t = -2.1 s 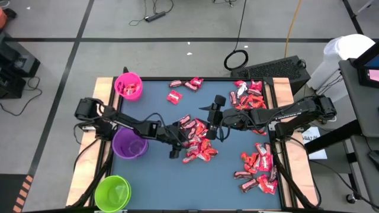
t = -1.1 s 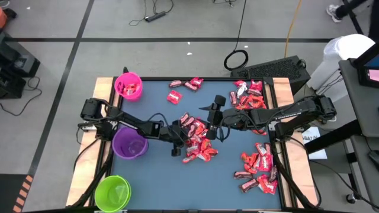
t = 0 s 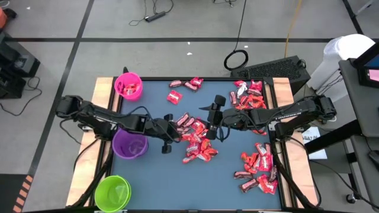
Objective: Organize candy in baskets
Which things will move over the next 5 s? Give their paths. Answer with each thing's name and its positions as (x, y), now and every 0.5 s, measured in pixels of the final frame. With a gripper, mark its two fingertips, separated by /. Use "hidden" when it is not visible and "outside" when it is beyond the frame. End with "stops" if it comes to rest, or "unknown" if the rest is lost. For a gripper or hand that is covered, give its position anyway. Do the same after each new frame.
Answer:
small red candy: (194, 137) (194, 136) (191, 135) (185, 131) (179, 125) (165, 104) hidden hidden hidden hidden hidden
robot's left gripper: (182, 136)/(182, 136) (182, 134)/(182, 134) (182, 133)/(182, 134) (182, 133)/(182, 133) (177, 124)/(177, 124) (161, 104)/(161, 104) (146, 93)/(146, 93) (130, 85)/(130, 85) (122, 82)/(124, 83) (127, 82)/(132, 86) (155, 98)/(158, 104)
robot's right gripper: (197, 118)/(199, 109) (202, 131)/(203, 122) (188, 133)/(188, 125) (185, 131)/(185, 130) (191, 131)/(191, 131) (191, 132)/(191, 129) (191, 134)/(191, 126) stops

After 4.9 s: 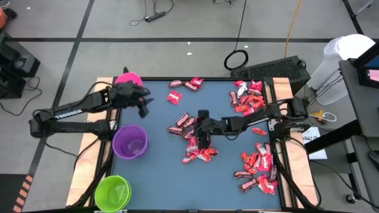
robot's left gripper: (151, 94)/(154, 100) (165, 114)/(167, 120) (176, 125)/(177, 131) (181, 129)/(181, 135) (188, 132)/(188, 138) (193, 135)/(193, 141) (194, 132)/(194, 138) (195, 131)/(196, 137) (195, 131)/(196, 137) (195, 130)/(196, 136) (197, 128)/(198, 134)
robot's right gripper: (191, 133)/(191, 125) (199, 138)/(199, 130) (205, 144)/(204, 136) (204, 142)/(203, 134) (204, 142)/(203, 134) (204, 142)/(204, 134) (206, 137)/(206, 129) (204, 128)/(205, 122) (202, 126)/(203, 125) (202, 125)/(202, 125) (200, 130)/(200, 130)

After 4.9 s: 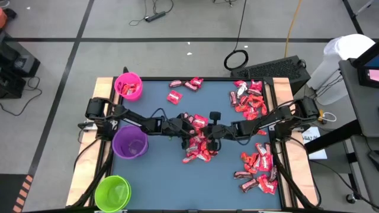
small red candy: (197, 131) (196, 130) (193, 128) (175, 109) hidden hidden hidden hidden hidden (134, 86) (134, 86)
robot's left gripper: (196, 129)/(198, 134) (198, 131)/(198, 132) (193, 127)/(193, 129) (175, 106)/(176, 108) (143, 82)/(144, 84) (126, 77)/(128, 78) (124, 77)/(130, 81) (131, 80)/(138, 85) (151, 97)/(154, 105) (169, 109)/(170, 117) (186, 123)/(187, 131)
robot's right gripper: (200, 130)/(200, 130) (199, 132)/(199, 132) (203, 135)/(203, 129) (204, 135)/(205, 129) (204, 134)/(205, 127) (204, 134)/(205, 128) (204, 134)/(205, 127) (204, 134)/(205, 127) (204, 134)/(205, 127) (205, 136)/(206, 126) (206, 137)/(206, 128)

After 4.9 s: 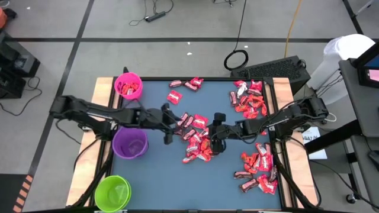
small red-orange candy: (204, 133) (205, 133) (207, 132) (208, 131) (206, 129) (201, 124) (181, 106) (156, 87) (139, 81) (132, 85) hidden
robot's left gripper: (183, 121)/(184, 129) (196, 129)/(197, 137) (202, 132)/(203, 140) (203, 127)/(204, 133) (203, 132)/(203, 132) (196, 124)/(196, 125) (175, 108)/(175, 108) (151, 90)/(151, 90) (128, 81)/(128, 81) (121, 80)/(124, 82) (139, 85)/(143, 89)

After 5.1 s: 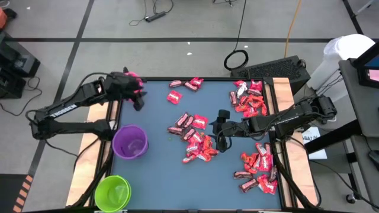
small red and white candy: (189, 159) (189, 159) (189, 159) (189, 159) (189, 159) (189, 158) (181, 138) (159, 112) (133, 85) (127, 85) hidden
robot's left gripper: (144, 88)/(147, 93) (172, 120)/(172, 126) (184, 147)/(183, 153) (186, 157)/(185, 163) (186, 159)/(186, 164) (184, 159)/(184, 160) (179, 143)/(179, 143) (156, 106)/(156, 107) (129, 85)/(130, 85) (126, 83)/(127, 84) (151, 90)/(155, 95)
robot's right gripper: (208, 135)/(209, 125) (208, 135)/(209, 126) (208, 136)/(209, 127) (208, 136)/(209, 127) (208, 136)/(209, 127) (208, 136)/(209, 127) (208, 136)/(209, 127) (206, 133)/(207, 123) (205, 125)/(207, 116) stops

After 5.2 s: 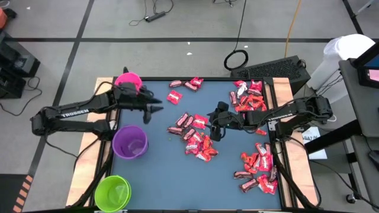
brown candy bar: (175, 130) (175, 130) (175, 130) (176, 130) (171, 133) (152, 134) (140, 136) (139, 137) (138, 140) (137, 145) (136, 146)
robot's left gripper: (163, 103)/(164, 109) (173, 121)/(173, 127) (175, 127)/(175, 133) (175, 130)/(175, 132) (171, 132)/(170, 134) (150, 136)/(150, 137) (137, 136)/(137, 138) (136, 138)/(136, 139) (136, 137)/(136, 140) (146, 133)/(147, 138) (165, 118)/(167, 124)
robot's right gripper: (205, 124)/(207, 116) (205, 125)/(207, 116) (204, 125)/(207, 116) (204, 126)/(207, 117) (204, 131)/(205, 122) stops

